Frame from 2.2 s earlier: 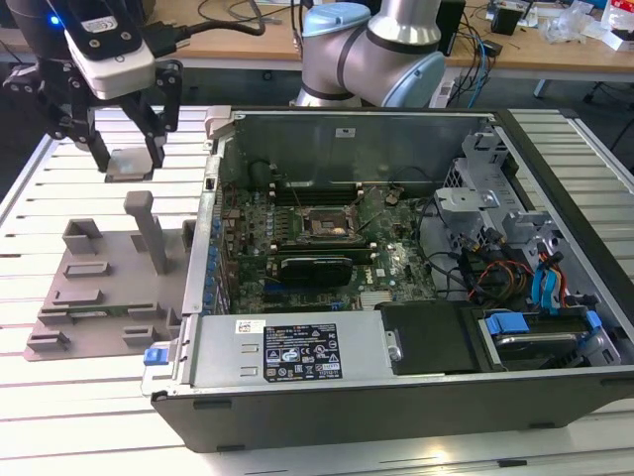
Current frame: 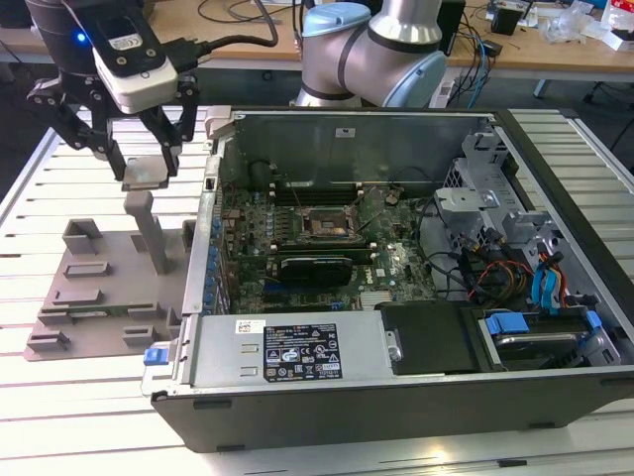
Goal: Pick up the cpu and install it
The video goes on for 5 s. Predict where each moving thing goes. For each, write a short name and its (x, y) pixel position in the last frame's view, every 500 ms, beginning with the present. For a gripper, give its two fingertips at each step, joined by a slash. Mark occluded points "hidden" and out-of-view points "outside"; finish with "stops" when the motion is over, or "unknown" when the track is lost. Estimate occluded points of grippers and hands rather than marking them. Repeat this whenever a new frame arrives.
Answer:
silver square CPU: (146, 174) (155, 174) (164, 174) (174, 174) (184, 175) (200, 175) (213, 175) (224, 175) (234, 174) (244, 174) (253, 174)
gripper: (174, 174)/(130, 178) (175, 175)/(131, 178) (181, 175)/(137, 178) (201, 175)/(158, 178) (212, 175)/(170, 179) (226, 175)/(183, 179) (236, 175)/(194, 179) (248, 175)/(206, 179) (261, 175)/(219, 178) (268, 175)/(227, 178) (275, 175)/(234, 178)

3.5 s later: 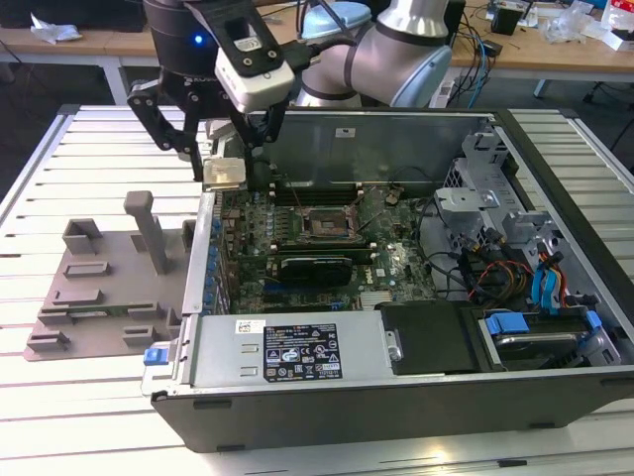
silver square CPU: (224, 175) (234, 174) (244, 174) (253, 174) (262, 174) (271, 174) (280, 176) (288, 174) (295, 174) (300, 177) (305, 180)
gripper: (248, 175)/(206, 179) (261, 175)/(219, 178) (268, 175)/(227, 178) (275, 175)/(234, 178) (283, 175)/(241, 178) (292, 175)/(251, 178) (300, 176)/(259, 179) (307, 177)/(266, 180) (314, 173)/(275, 176) (317, 173)/(280, 176) (322, 177)/(284, 179)

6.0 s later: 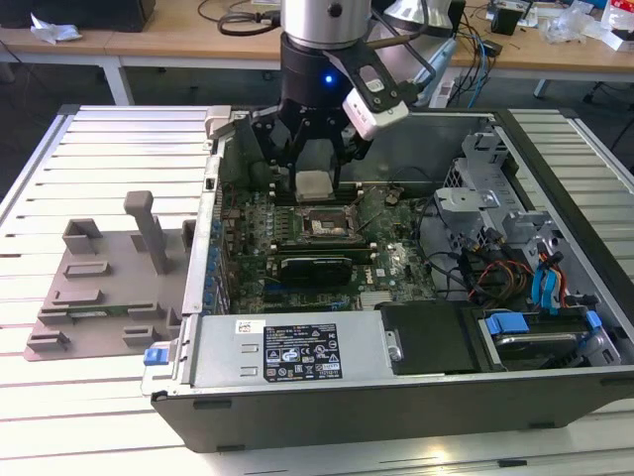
silver square CPU: (314, 185) (317, 189) (318, 192) (321, 198) (323, 202) (325, 206) (327, 211) stops
gripper: (330, 185)/(294, 188) (333, 189)/(297, 192) (335, 194)/(300, 196) (336, 198)/(302, 201) (338, 202)/(304, 205) (340, 206)/(306, 209) (341, 210)/(308, 212) (343, 214)/(310, 216) (344, 221)/(313, 224) (343, 216)/(312, 218) (345, 213)/(314, 215)

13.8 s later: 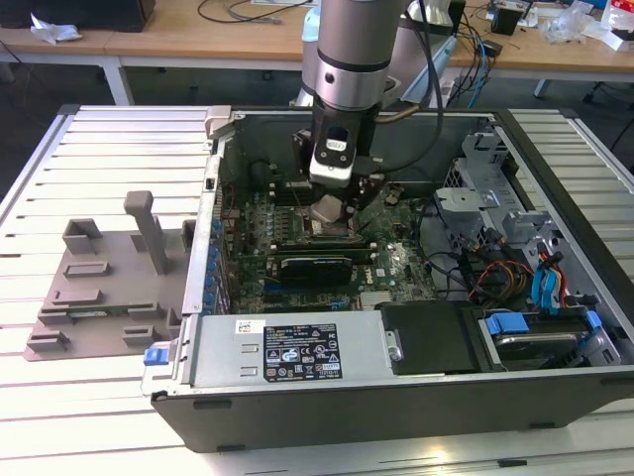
gripper: (343, 219)/(319, 204) (342, 220)/(319, 203) (341, 220)/(320, 203) (341, 220)/(320, 202) (340, 222)/(322, 204) (340, 225)/(322, 206) (339, 226)/(322, 207) (338, 226)/(323, 206) (336, 226)/(323, 206) stops

